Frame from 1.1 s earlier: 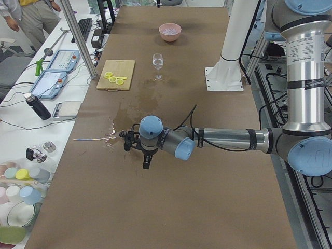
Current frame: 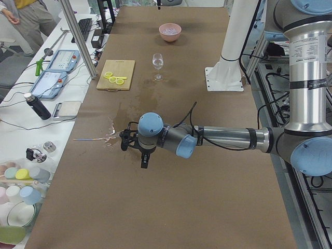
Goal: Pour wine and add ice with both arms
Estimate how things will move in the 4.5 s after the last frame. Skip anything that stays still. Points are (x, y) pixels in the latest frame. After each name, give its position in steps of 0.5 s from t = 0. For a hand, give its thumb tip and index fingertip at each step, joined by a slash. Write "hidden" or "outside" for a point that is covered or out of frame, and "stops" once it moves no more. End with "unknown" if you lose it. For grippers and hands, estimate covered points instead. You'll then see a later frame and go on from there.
hand on the left: (19, 20)/(18, 24) outside (24, 17)/(23, 21) outside outside (20, 25)/(18, 30) (23, 25)/(22, 29) (23, 25)/(24, 28) (19, 25)/(19, 28) (15, 26)/(14, 28)

